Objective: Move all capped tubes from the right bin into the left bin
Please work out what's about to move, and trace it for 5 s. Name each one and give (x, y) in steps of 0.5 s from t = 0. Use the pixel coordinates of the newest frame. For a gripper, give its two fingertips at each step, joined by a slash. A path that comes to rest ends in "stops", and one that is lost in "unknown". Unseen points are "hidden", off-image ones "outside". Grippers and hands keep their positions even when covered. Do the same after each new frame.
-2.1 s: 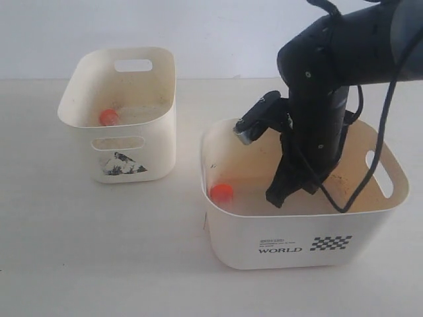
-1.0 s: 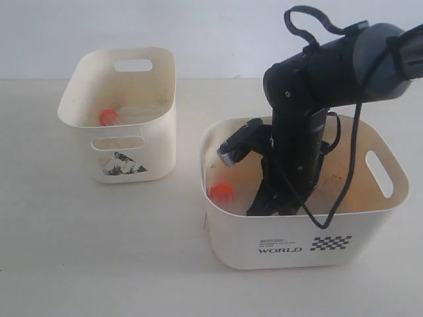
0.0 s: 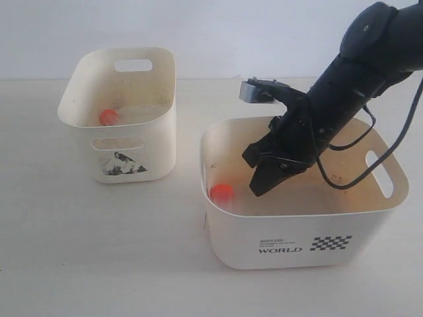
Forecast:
robot's right gripper: (255, 189)/(255, 189) (244, 203)/(257, 198) (225, 209)/(249, 198) (219, 220)/(254, 208) (219, 225)/(254, 213) (239, 231)/(239, 231) (239, 205)/(240, 205) (244, 191)/(244, 190) (226, 190)/(252, 179) (218, 199)/(249, 189) (214, 209)/(245, 202)

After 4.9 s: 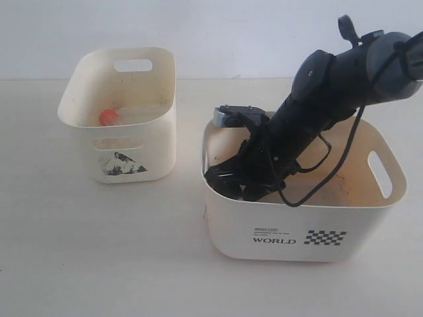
cream bin with WORLD print: (302, 186) (300, 184) (300, 184) (299, 185) (299, 186) (299, 186) (299, 186) (297, 186) (287, 186) (280, 188) (262, 176)
robot's right gripper: (213, 207)/(244, 200) (214, 212)/(244, 205) (214, 212)/(245, 206) (232, 215)/(232, 215) (237, 183)/(237, 183) (217, 186)/(248, 174) (216, 192)/(250, 181) (211, 194)/(244, 185) (192, 205)/(226, 194) (195, 203)/(229, 191) (194, 218)/(228, 205)

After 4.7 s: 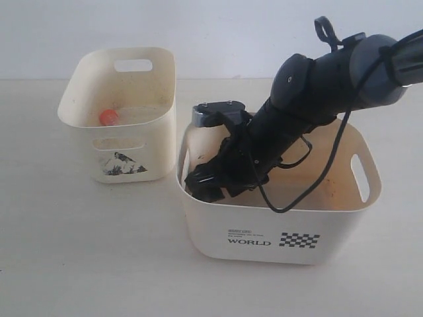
cream bin with WORLD print: (278, 188) (249, 166) (230, 153) (237, 164) (237, 164) (239, 165) (248, 172) (252, 175) stops
clear tube with orange cap: hidden hidden (199, 199) (203, 207) (203, 207) (204, 207) (207, 207) (209, 207) (210, 206) (221, 201) (236, 166)
robot's right gripper: (194, 204)/(228, 192) (195, 217)/(225, 206) (218, 215)/(218, 215) (238, 177)/(238, 177) (194, 193)/(227, 178) (190, 190)/(218, 178) (185, 220)/(215, 202) (191, 226)/(222, 207) (201, 219)/(216, 211) (214, 210)/(228, 201) (224, 166)/(237, 155)

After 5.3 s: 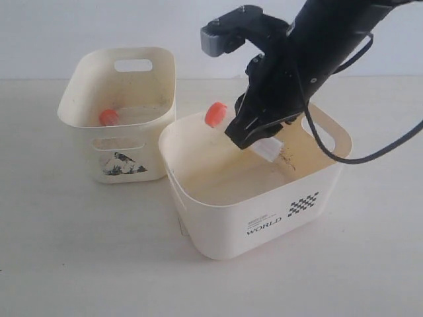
clear tube with orange cap: (245, 132) (204, 55) (130, 53) (107, 72) (128, 106) (134, 115) stops
robot's right gripper: (234, 141)/(248, 127) (190, 60)/(206, 48) (104, 44)/(119, 30) (68, 85)/(98, 52) (143, 96)/(143, 96) (245, 117)/(245, 116) (277, 120)/(277, 120) (292, 137)/(293, 137) (285, 139)/(285, 139) (283, 155)/(285, 152) (270, 180)/(293, 152)

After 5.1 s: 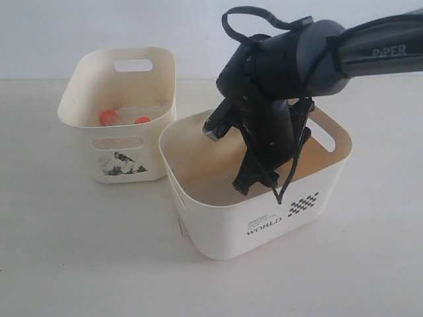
robot's right gripper: (271, 185)/(293, 157) (275, 176)/(296, 147) (281, 179)/(298, 149) (279, 181)/(300, 152) (266, 181)/(288, 153) (269, 181)/(290, 153) (269, 180)/(291, 152) (269, 180)/(291, 152) (256, 175)/(277, 147) (244, 189)/(271, 167) (239, 187)/(267, 166)

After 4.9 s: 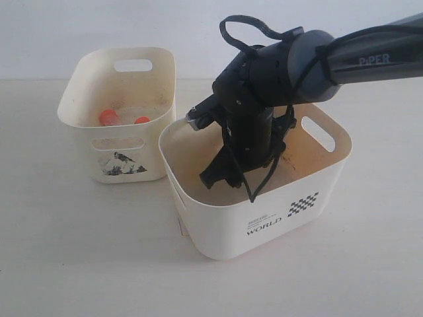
clear tube with blue cap: hidden hidden hidden hidden hidden hidden hidden hidden (280, 165) (279, 149) (278, 129)
robot's right gripper: (235, 184)/(263, 164) (242, 189)/(271, 168) (241, 191)/(272, 172) (255, 184)/(286, 168) (249, 196)/(279, 180) (250, 195)/(277, 181) (254, 191)/(273, 181) (263, 141)/(281, 134) (266, 135)/(285, 127) (266, 107)/(286, 100) (265, 78)/(286, 72)

